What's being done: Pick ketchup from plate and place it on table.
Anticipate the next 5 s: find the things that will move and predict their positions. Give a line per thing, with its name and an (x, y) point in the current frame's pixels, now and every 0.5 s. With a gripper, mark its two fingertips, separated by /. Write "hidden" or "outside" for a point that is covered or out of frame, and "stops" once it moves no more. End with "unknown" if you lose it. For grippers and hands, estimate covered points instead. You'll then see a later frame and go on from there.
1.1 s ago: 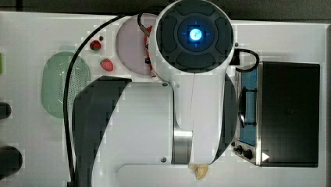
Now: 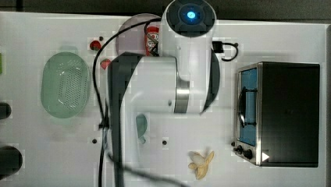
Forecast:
red ketchup bottle: (154, 52) (154, 52) (154, 52) hidden hidden (154, 52) (154, 52) (158, 50) (183, 60) (191, 91) hidden
gripper: (185, 82)/(161, 64) (177, 82)/(154, 74) (172, 63)/(149, 57) (167, 54)/(146, 50) (166, 57)/(146, 54) (164, 51)/(148, 48) (166, 52)/(151, 49) (171, 53)/(154, 49) (198, 56)/(177, 48) (203, 96)/(185, 88) (186, 117)/(171, 111)

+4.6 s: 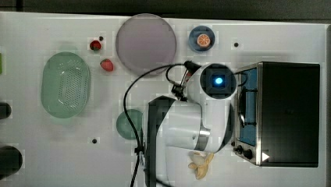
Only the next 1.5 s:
red ketchup bottle: (190, 102) hidden hidden (177, 117)
gripper: (199, 103)/(182, 96) (184, 117)/(169, 111) (187, 114)/(166, 107) (192, 101)/(169, 89)

